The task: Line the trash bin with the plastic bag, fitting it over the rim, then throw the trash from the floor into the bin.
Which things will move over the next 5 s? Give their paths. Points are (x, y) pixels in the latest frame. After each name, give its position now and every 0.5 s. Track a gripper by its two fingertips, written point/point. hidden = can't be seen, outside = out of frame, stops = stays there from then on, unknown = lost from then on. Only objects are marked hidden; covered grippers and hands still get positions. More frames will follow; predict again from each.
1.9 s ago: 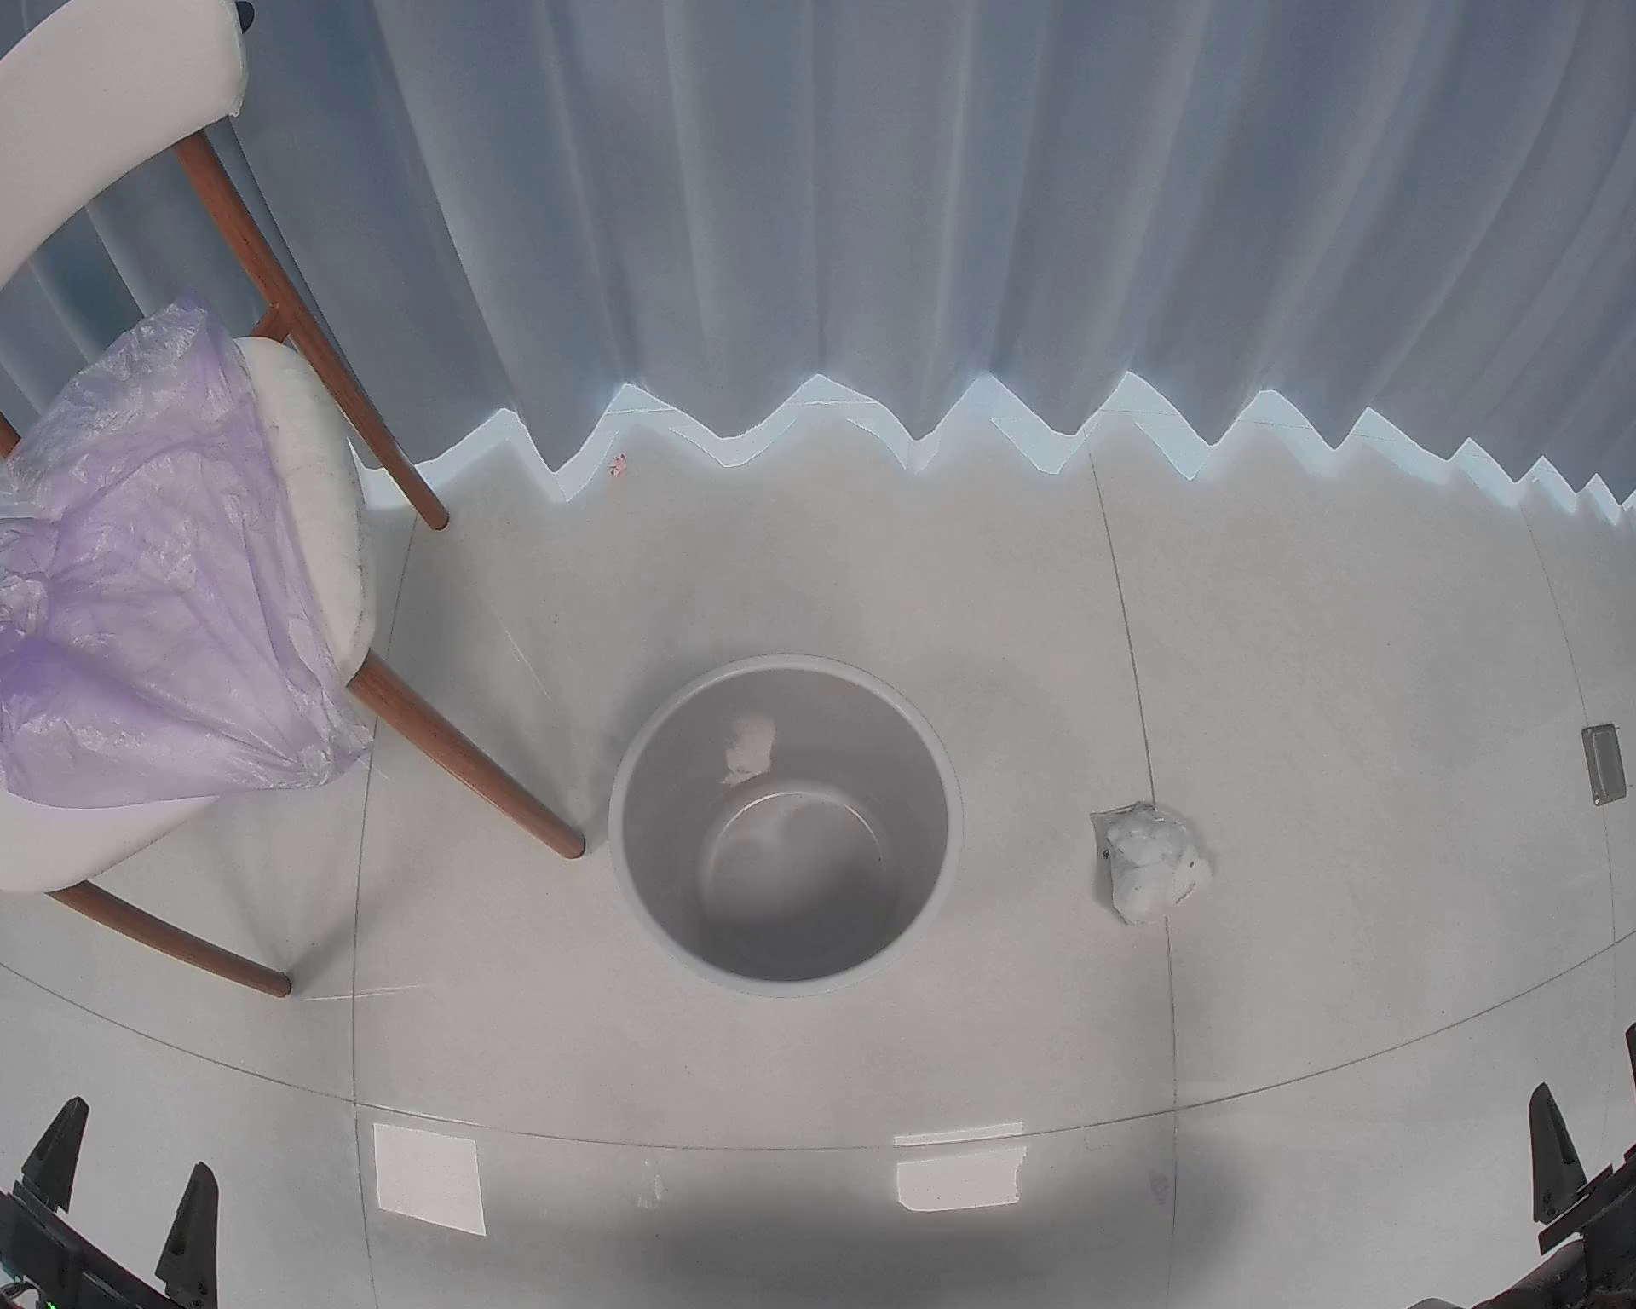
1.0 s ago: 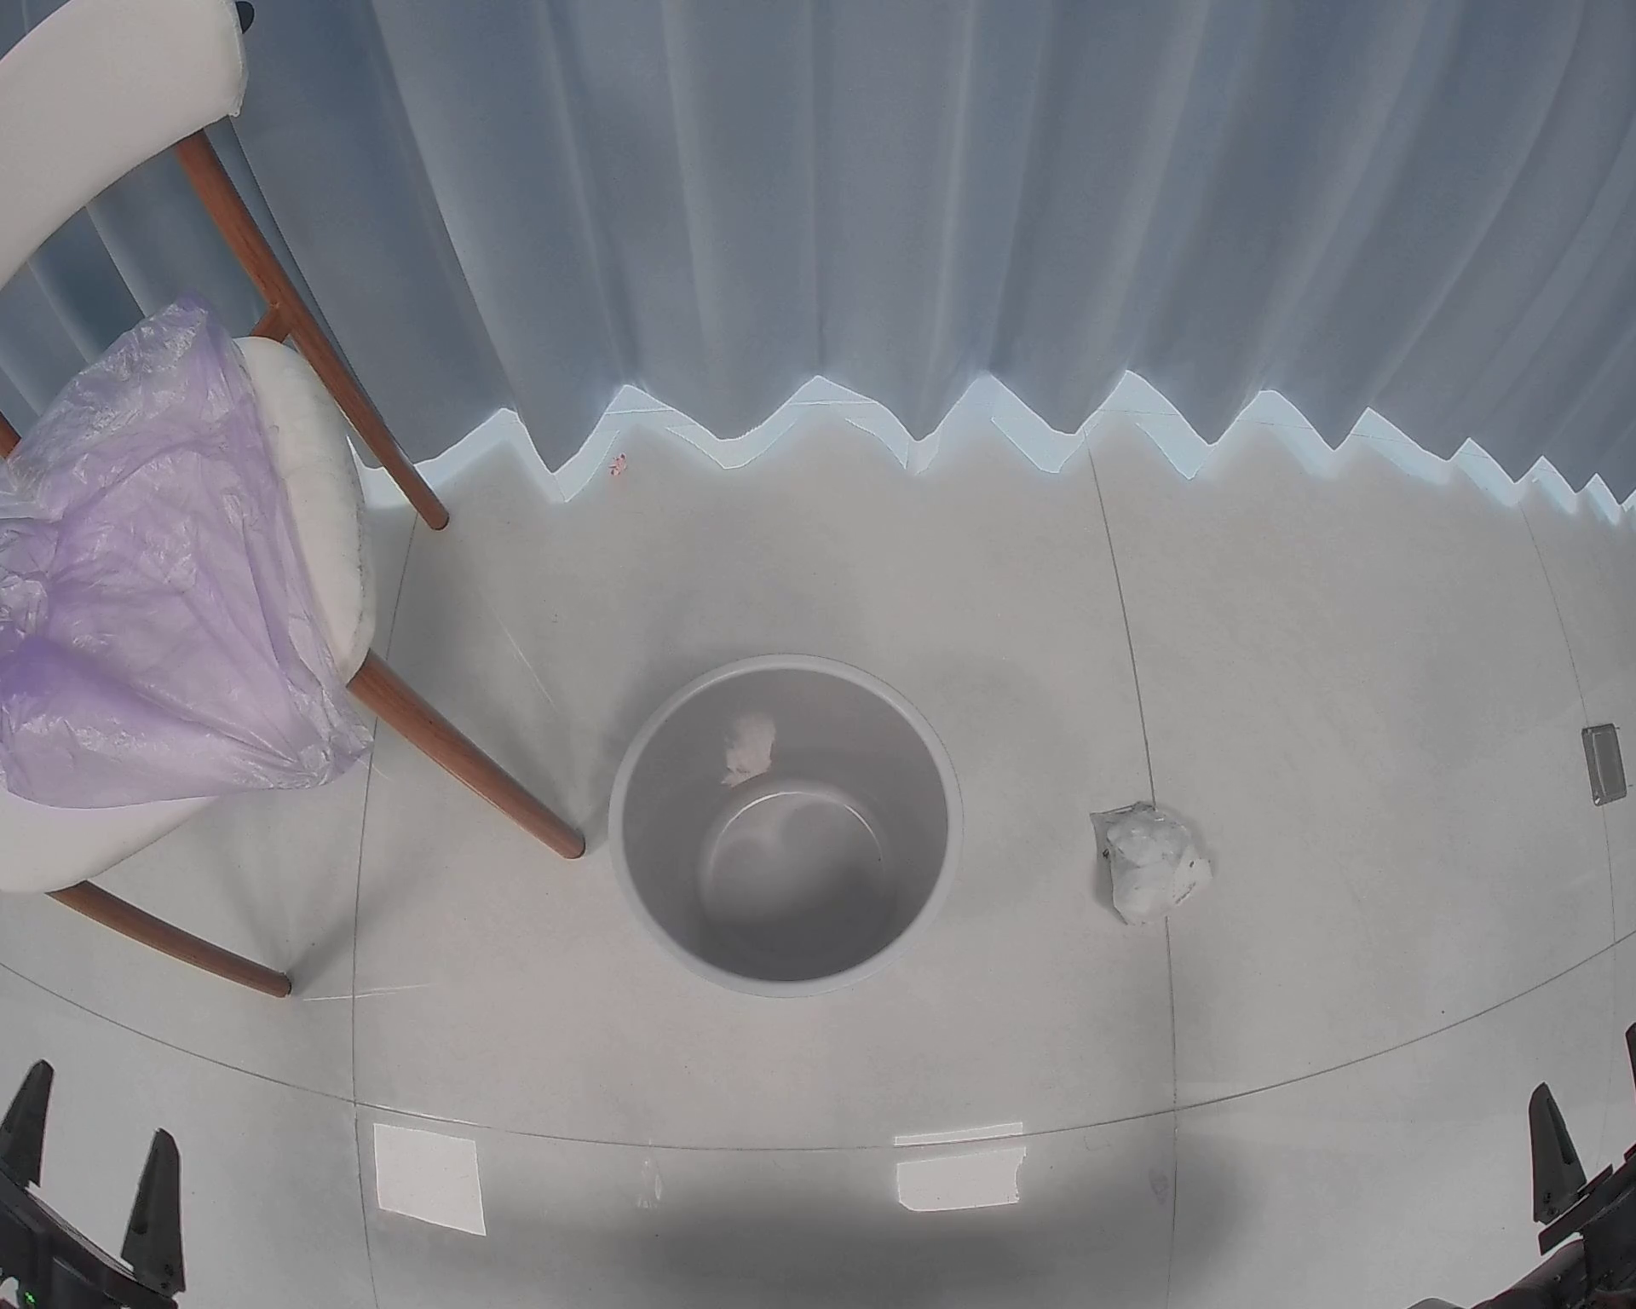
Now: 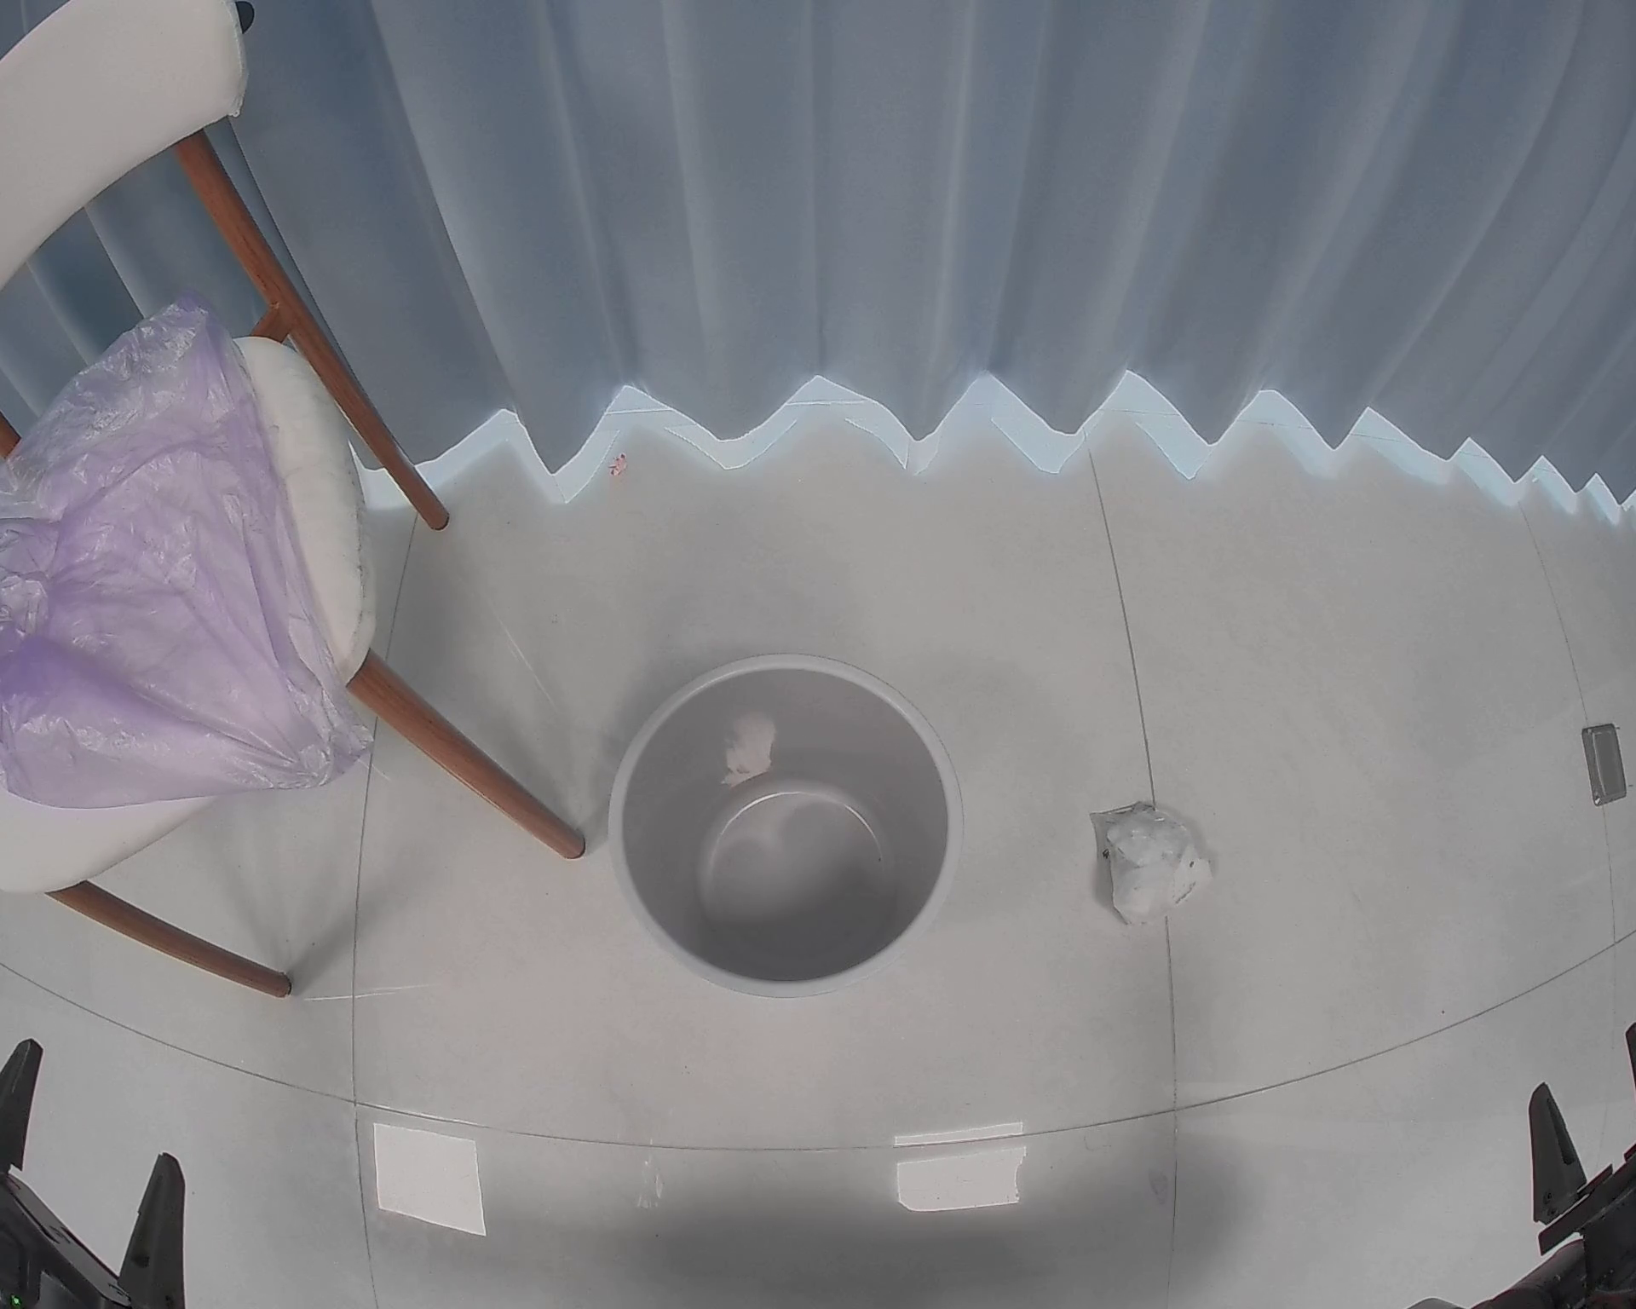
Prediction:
robot's left gripper: (36, 1046)/(167, 1159) (9, 1020)/(133, 1160) outside/(97, 1123) outside/(22, 993) outside/(23, 843) outside/(68, 788) (17, 640)/(112, 692) (65, 568)/(178, 590) (145, 502)/(273, 512) (194, 464)/(341, 467) (220, 502)/(375, 516)

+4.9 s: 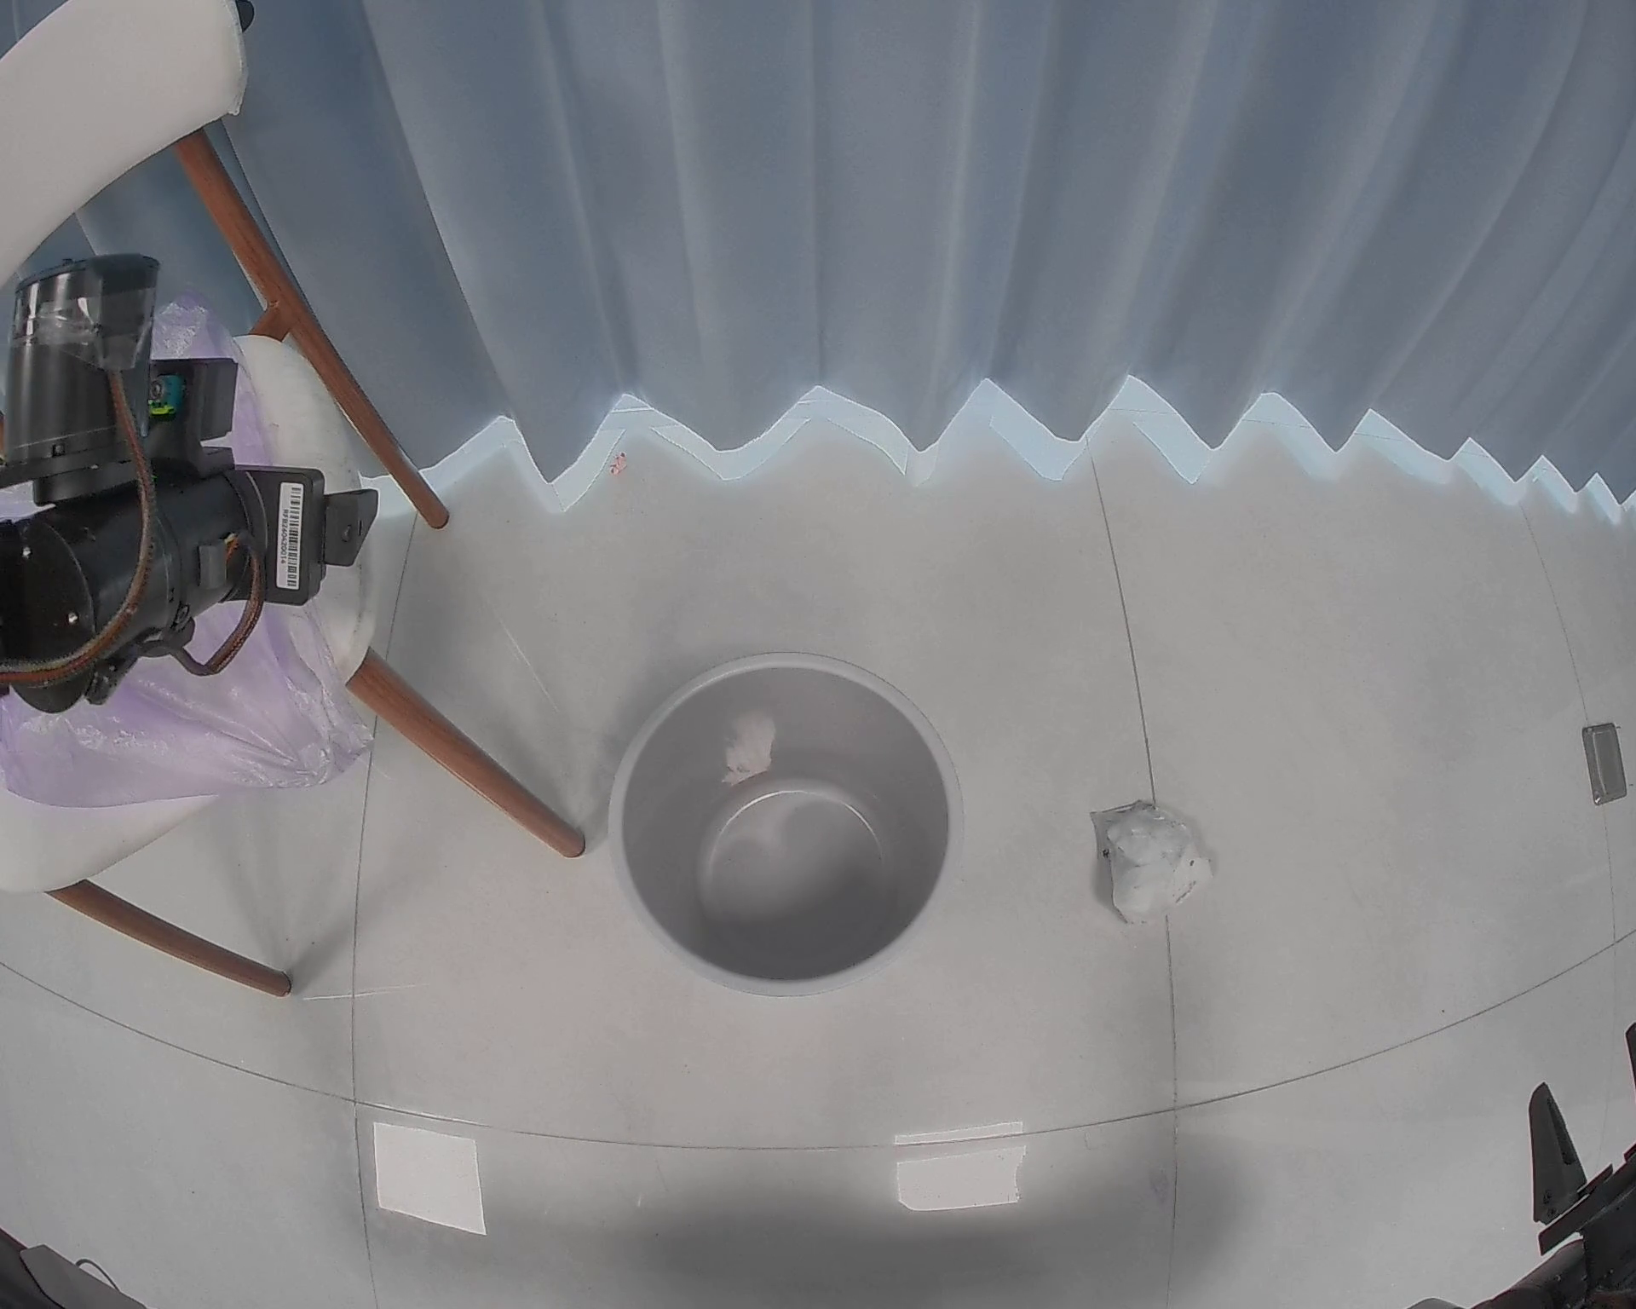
white chair with wooden legs: (153, 524) (153, 524) (153, 524) (113, 539) stops
robot's left gripper: (211, 493)/(367, 504) (250, 511)/(401, 532) (230, 529)/(374, 552) (280, 540)/(303, 543) (291, 517)/(305, 519) (195, 515)/(234, 521) (155, 410)/(285, 442) (185, 401)/(307, 428) (227, 414)/(274, 421) (265, 415)/(274, 414) (243, 392)/(251, 390)

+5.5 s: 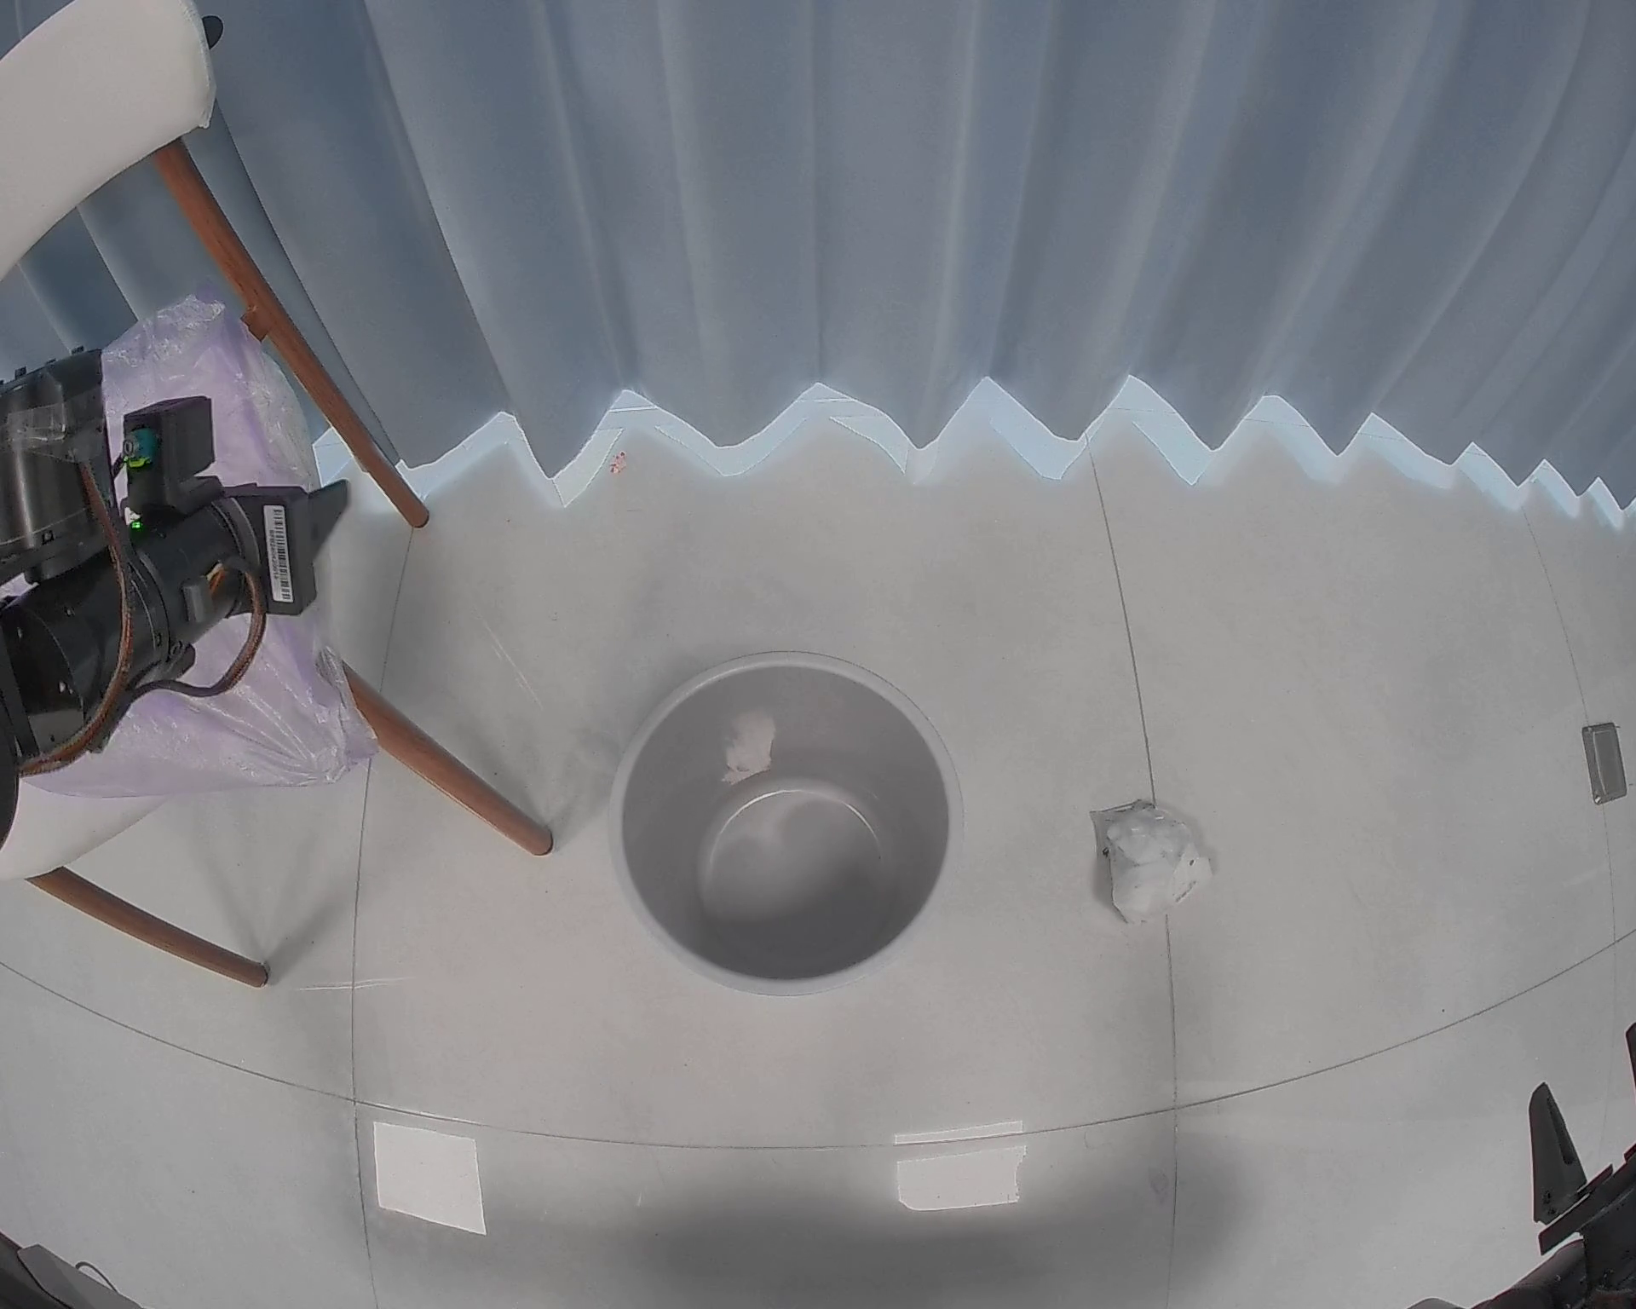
purple plastic bag: (164, 578) (164, 578) (164, 578) (164, 578) (157, 568) (154, 549) (151, 529) (176, 525) (253, 520) (414, 523) (570, 549)
robot's left gripper: (255, 492)/(343, 493) (285, 522)/(442, 562) (298, 646)/(448, 750) (249, 645)/(393, 748) (250, 679)/(312, 722) (274, 649)/(282, 653) (239, 631)/(246, 632) (247, 609)/(253, 610) (347, 482)/(351, 482) (601, 415)/(607, 415) (882, 404)/(894, 407)

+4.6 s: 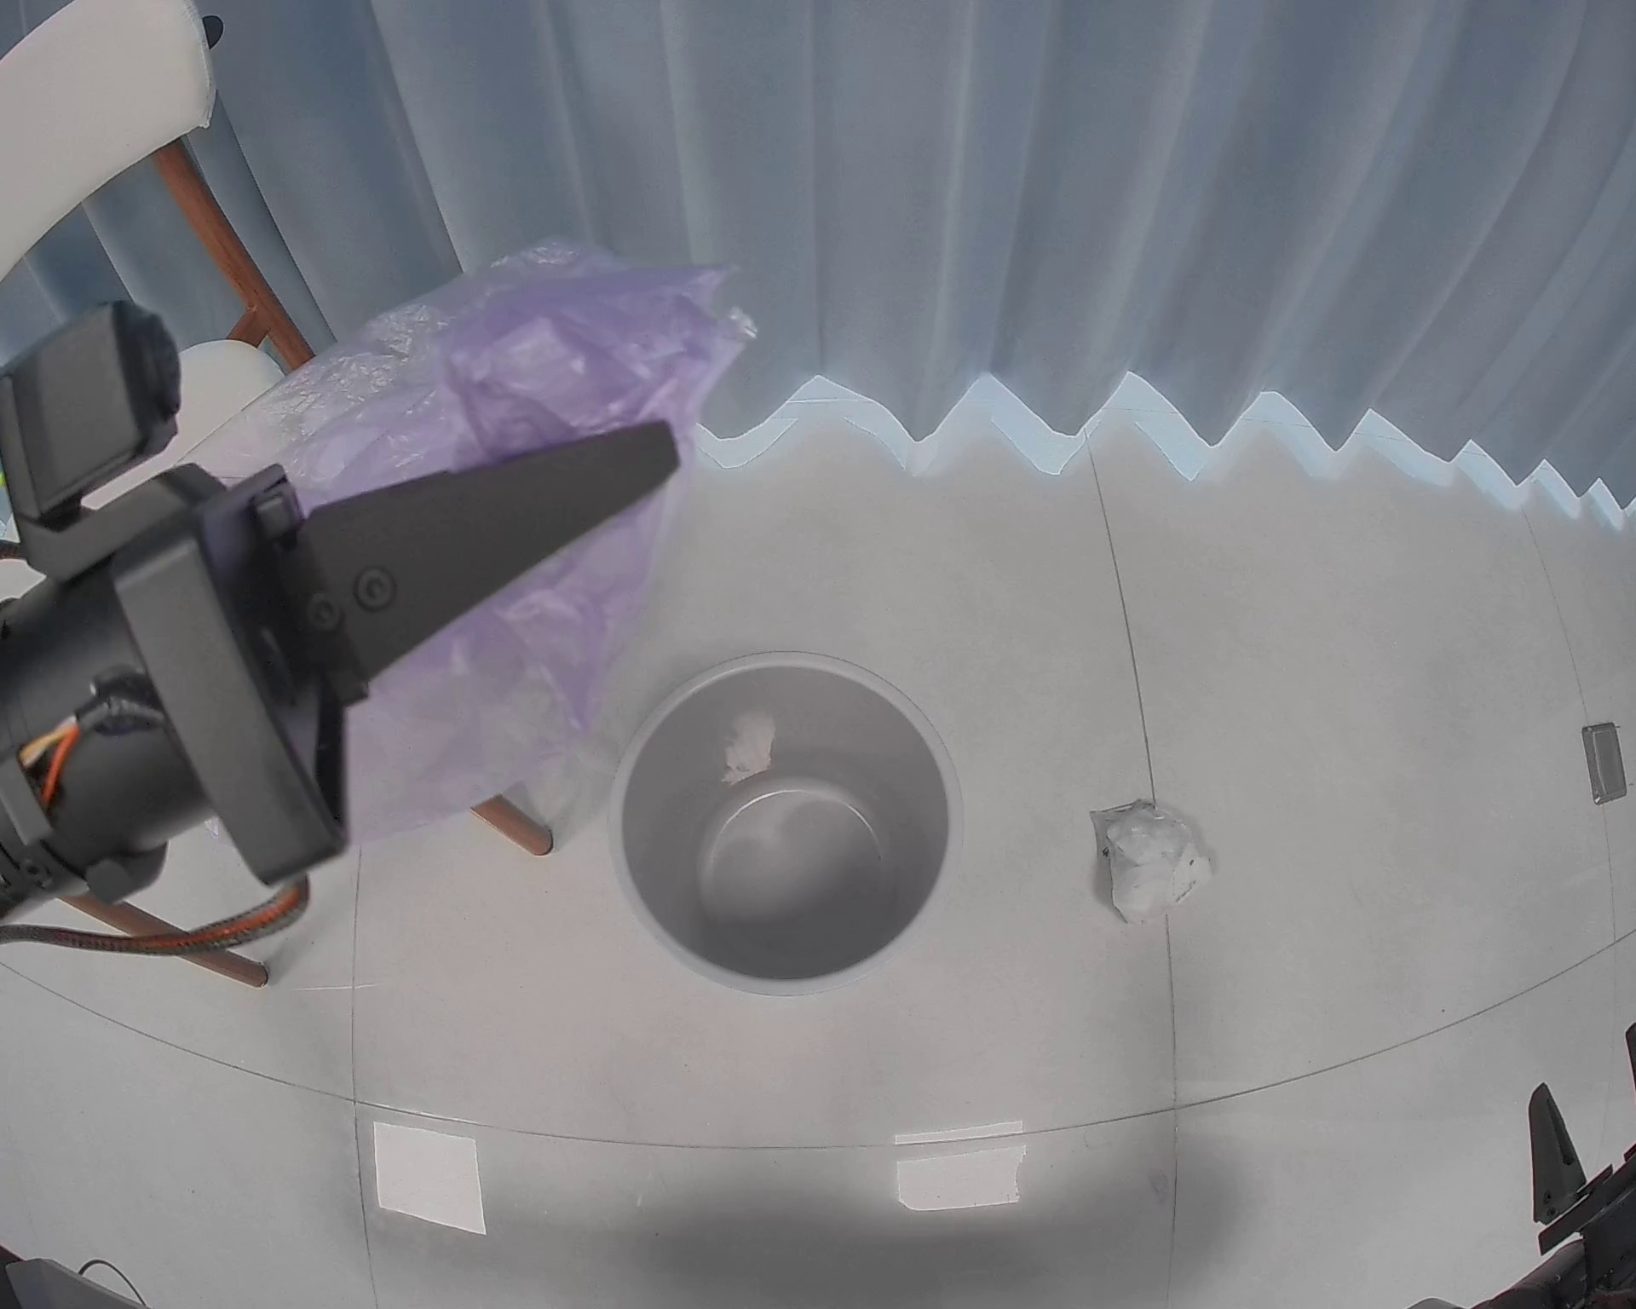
purple plastic bag: (450, 524) (600, 555) (693, 494) (812, 469) (902, 608) (849, 614) (764, 611) (781, 683) (782, 706) (813, 793) (811, 853)
white chair with wooden legs: (128, 527) (128, 527) (128, 527) (128, 527) (128, 527) (128, 527) (128, 527) (128, 527) (128, 527) (107, 588) (96, 631)
robot's left gripper: (654, 443)/(662, 444) (906, 401)/(919, 404) (945, 209)/(959, 207) (960, 123)/(974, 120) (801, 509)/(810, 514) (613, 484)/(620, 488) (493, 519)/(499, 524) (507, 691)/(512, 697) (506, 714)/(510, 717) (555, 725)/(560, 728) (565, 795)/(570, 800)

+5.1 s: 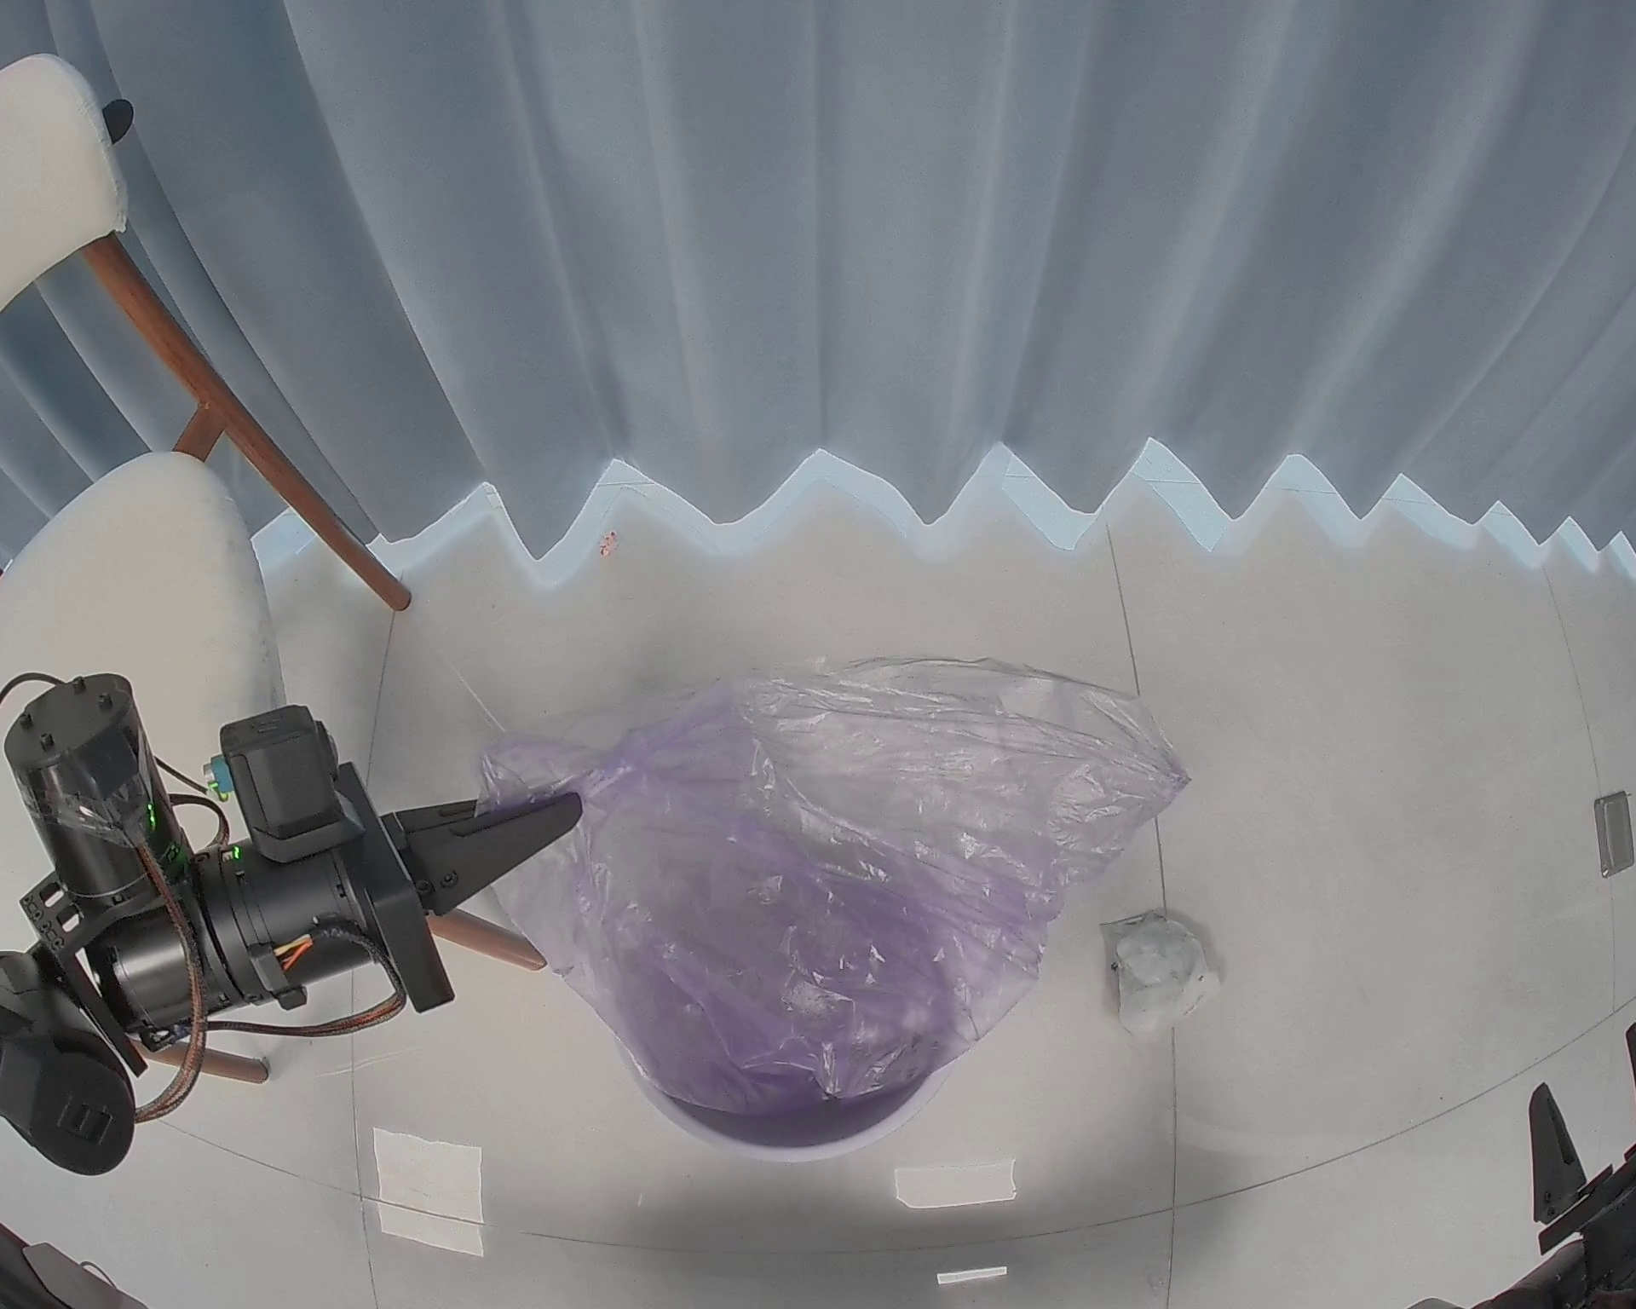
purple plastic bag: (810, 862) (804, 857) (798, 850) (794, 836) (791, 820) (794, 814) (793, 815) stops
robot's left gripper: (567, 802)/(572, 806) (553, 809)/(558, 814) (552, 790)/(557, 794) (542, 751)/(546, 755) (518, 714)/(523, 718) (502, 699)/(507, 703) (502, 708)/(507, 711) (506, 713)/(511, 717) stops
robot's right gripper: (1544, 1091)/(1630, 1037) (1543, 1091)/(1630, 1038) (1535, 1100)/(1627, 1035) (1562, 1072)/outside (1557, 1094)/outside (1544, 1280)/(1558, 1122) outside/(1531, 1196) outside/(1543, 1006) (1568, 885)/(1495, 882) (1508, 806)/(1475, 826) (1426, 798)/(1426, 814)

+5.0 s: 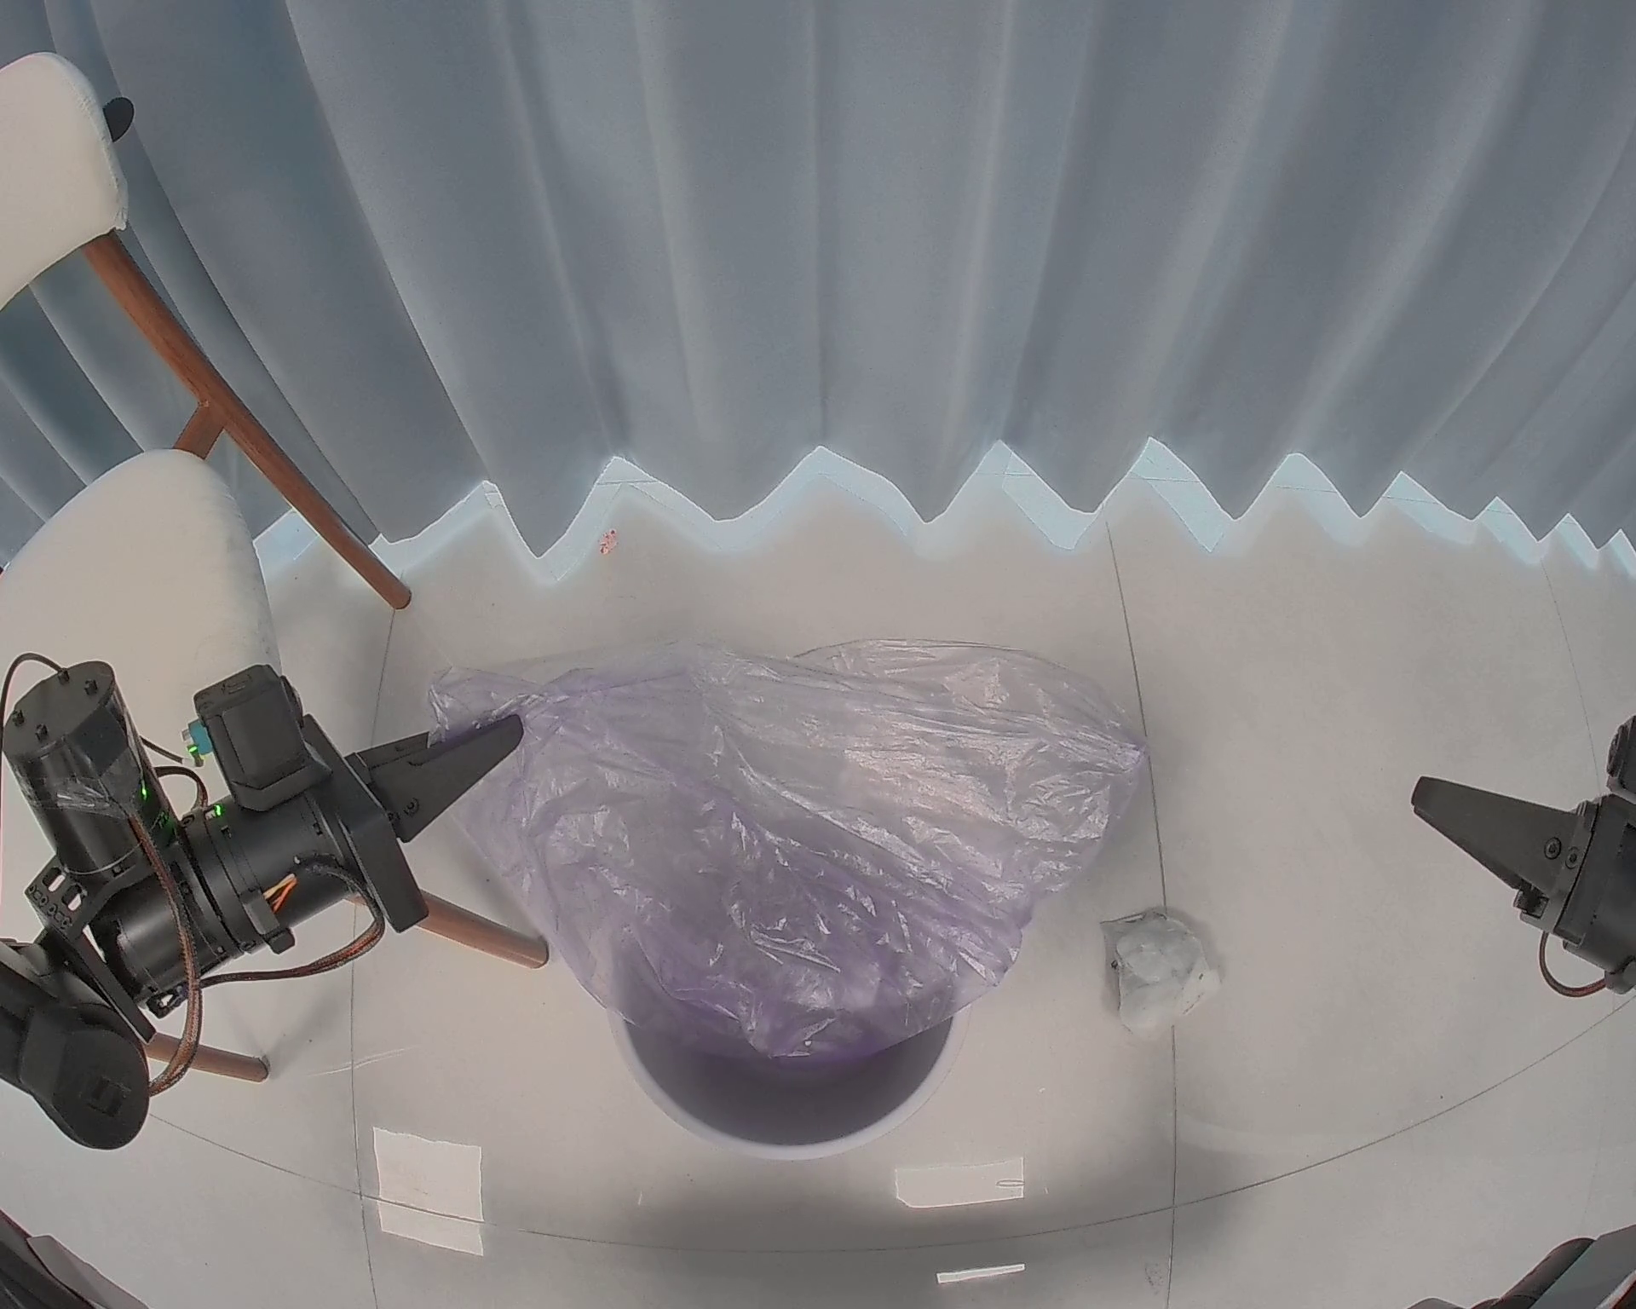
purple plastic bag: (787, 826) (785, 839) (790, 867) (810, 895) (818, 903) (831, 905) (831, 915) (803, 892) (775, 868) (747, 867) (752, 912)
robot's left gripper: (508, 723)/(513, 727) (510, 754)/(516, 758) (521, 824)/(526, 828) (597, 954)/(601, 960) (629, 1004)/(633, 1011) (651, 1041)/(655, 1049) (641, 1049)/(645, 1058) (634, 1046)/(638, 1056) (568, 927)/(574, 934) (518, 827)/(525, 833) (605, 992)/(611, 999)
robot's right gripper: (1423, 797)/(1424, 813) (1314, 766)/(1334, 800) (1193, 720)/(1203, 821) (1091, 766)/(1171, 838) (1059, 764)/(1176, 764) (986, 743)/(1109, 743) (973, 740)/(1093, 743) (1032, 748)/(1064, 750) (1045, 771)/(1052, 771) (951, 682)/(957, 683) (870, 810)/(876, 809)

